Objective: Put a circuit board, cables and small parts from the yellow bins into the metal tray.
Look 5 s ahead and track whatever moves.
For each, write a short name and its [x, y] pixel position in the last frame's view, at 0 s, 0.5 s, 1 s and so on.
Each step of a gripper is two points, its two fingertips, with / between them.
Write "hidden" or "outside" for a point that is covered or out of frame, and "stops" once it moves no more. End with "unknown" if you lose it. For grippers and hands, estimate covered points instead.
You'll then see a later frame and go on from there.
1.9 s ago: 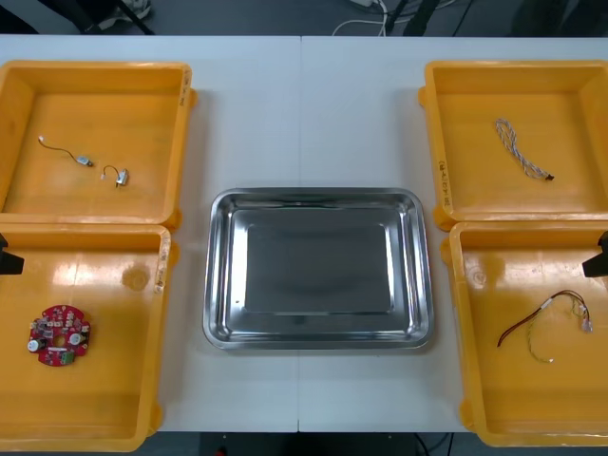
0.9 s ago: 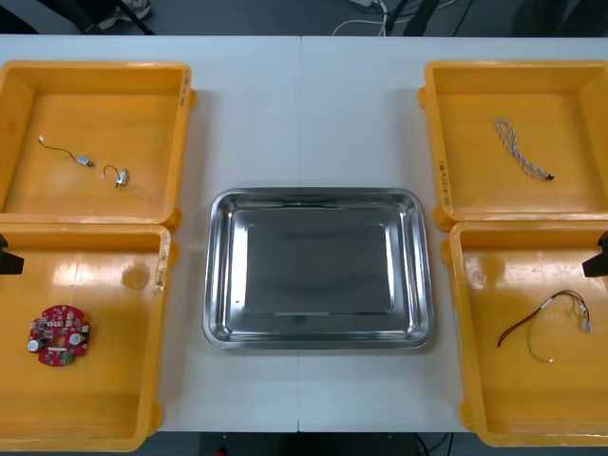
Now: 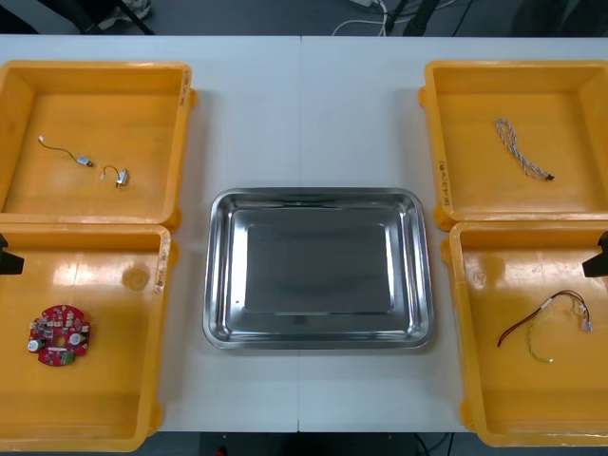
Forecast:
robot's left gripper: [23, 267]/outside [23, 267]/outside [23, 267]/outside [23, 267]/outside [23, 267]/outside [22, 268]/outside [20, 276]/outside [35, 307]/outside [62, 320]/[26, 320] [71, 333]/[36, 334] [80, 337]/[47, 339]
robot's right gripper: [584, 272]/outside [584, 272]/outside [584, 272]/outside [584, 272]/outside [584, 272]/outside [584, 272]/outside [584, 273]/outside [577, 274]/outside [557, 279]/[590, 291] [553, 291]/[585, 308] [537, 287]/[565, 306]

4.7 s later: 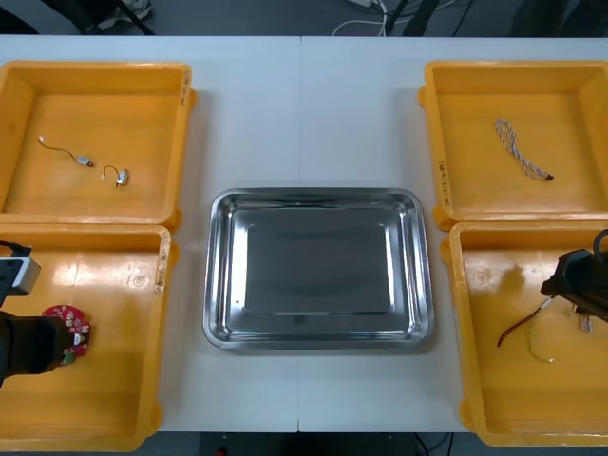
round red circuit board: [59, 335] [59, 335] [59, 335] [59, 335] [59, 335] [60, 334] [61, 334] [53, 331] [48, 319] [61, 276] [73, 233]
red, black and yellow wire harness: [548, 321] [548, 321] [548, 321] [548, 321] [548, 321] [549, 322] [550, 324] [560, 313] [572, 298] [584, 276] [595, 254]
robot's left gripper: [74, 339]/[40, 340] [83, 341]/[50, 343] [96, 346]/[64, 348] [94, 360]/[63, 362] [94, 358]/[63, 361] [94, 358]/[63, 361] [82, 358]/[76, 359] [82, 359]/[77, 359] [58, 348]/[52, 348] [45, 307]/[38, 307] [74, 261]/[68, 260]
robot's right gripper: [542, 290]/[573, 308] [538, 289]/[566, 309] [533, 295]/[560, 316] [530, 299]/[556, 320] [532, 301]/[558, 322] [539, 305]/[549, 313] [542, 308]/[543, 309] [557, 304]/[558, 304] [577, 276]/[578, 276] [600, 258]/[601, 258] [595, 226]/[596, 226]

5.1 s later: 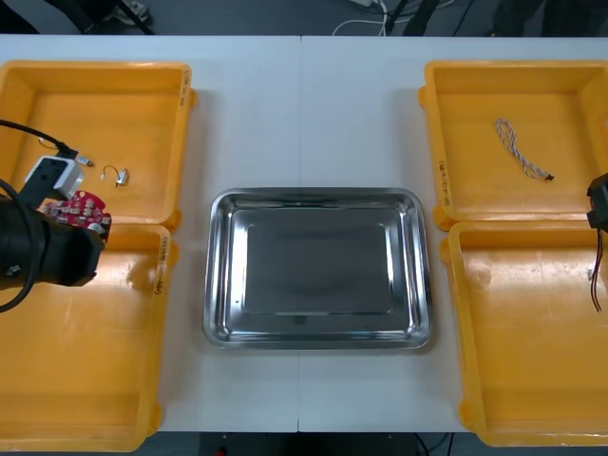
round red circuit board: [76, 224] [127, 236] [178, 247] [226, 262] [251, 282] [261, 292] [264, 295] stops
red, black and yellow wire harness: [598, 250] [562, 244] [526, 239] [495, 235] [491, 234] [492, 234] [494, 234] [495, 235] [496, 235] [490, 236] [460, 247]
robot's left gripper: [89, 256]/[83, 255] [158, 252]/[153, 251] [206, 264]/[201, 263] [234, 289]/[229, 287] [259, 305]/[254, 303] [267, 314]/[262, 313] [269, 321]/[265, 320] [273, 320]/[268, 319] [286, 324]/[257, 314] [287, 324]/[258, 313] [262, 302]/[230, 295]
robot's right gripper: [591, 222]/[591, 222] [544, 215]/[545, 214] [507, 213]/[508, 212] [477, 219]/[477, 219] [476, 219]/[476, 218] [476, 219]/[477, 218] [479, 220]/[479, 219] [480, 220]/[481, 219] [481, 219]/[481, 219] [481, 219]/[481, 219] [442, 230]/[443, 230]

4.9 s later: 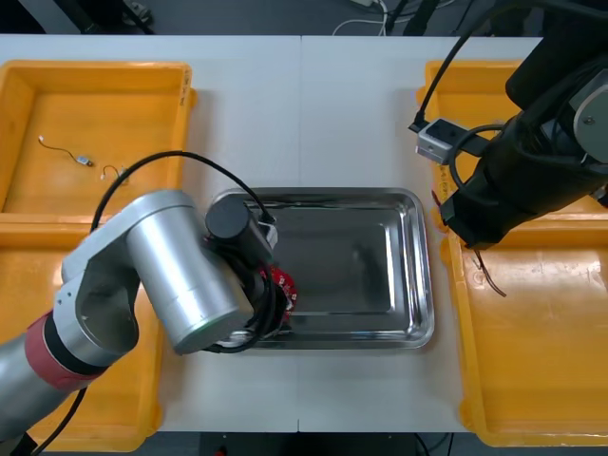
red, black and yellow wire harness: [467, 243] [431, 261] [395, 280] [377, 293] [374, 299] stops
robot's left gripper: [269, 310]/[238, 301] [239, 263]/[205, 261] [175, 218]/[141, 221] [104, 199]/[68, 202] [45, 200]/[7, 205] [43, 191]/[10, 193] [54, 170]/[22, 173] [66, 164]/[35, 167] [72, 157]/[42, 159] [85, 156]/[56, 158] [91, 153]/[63, 155]
robot's right gripper: [452, 228]/[452, 227] [413, 248]/[414, 248] [375, 274]/[375, 274] [363, 281]/[363, 280] [371, 297]/[371, 297] [362, 300]/[362, 300] [359, 314]/[365, 287] [362, 316]/[369, 286] [380, 293]/[390, 263] [420, 245]/[436, 219] [481, 199]/[505, 182]

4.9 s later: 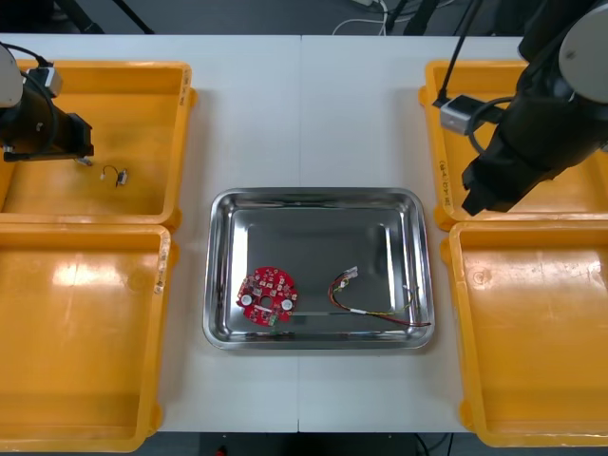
robot's left gripper: [90, 152]/[62, 154] [91, 155]/[63, 157] [95, 161]/[67, 162] [93, 162]/[76, 163] [87, 163]/[82, 163] [83, 169]/[78, 169] [61, 154]/[55, 155] [58, 136]/[51, 136] [96, 132]/[89, 132] [177, 164]/[170, 163] [231, 190]/[225, 190]
robot's right gripper: [468, 209]/[491, 190] [526, 171]/[555, 161] [564, 165]/[597, 160] [562, 148]/[595, 147] [547, 140]/[578, 140] [541, 144]/[570, 145] [532, 149]/[559, 146] [522, 146]/[547, 138] [516, 159]/[539, 150] [509, 158]/[531, 149] [505, 158]/[528, 149]

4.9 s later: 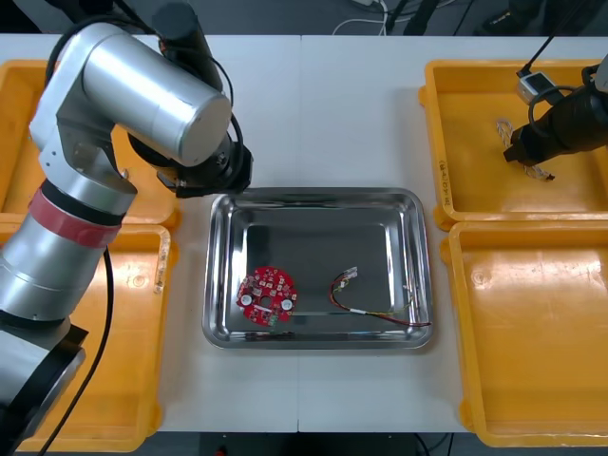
white twisted cable bundle: [521, 150] [521, 150] [518, 149] [515, 148] [529, 143] [555, 135] [533, 131] [500, 127] [460, 128] [407, 192] [362, 212]
robot's left gripper: [223, 183]/[217, 183] [254, 215]/[248, 214] [263, 233]/[257, 233] [266, 232]/[258, 232] [276, 232]/[247, 231] [265, 234]/[235, 233] [217, 199]/[184, 202] [170, 177]/[137, 177] [138, 173]/[106, 175] [130, 170]/[100, 167] [125, 168]/[95, 165]
robot's right gripper: [506, 157]/[528, 148] [505, 161]/[527, 152] [512, 157]/[517, 155] [509, 149]/[509, 148] [522, 140]/[522, 139] [550, 133]/[550, 133] [566, 118]/[567, 117] [527, 98]/[528, 97] [458, 131]/[459, 130] [414, 189]/[414, 189] [369, 210]/[369, 209]

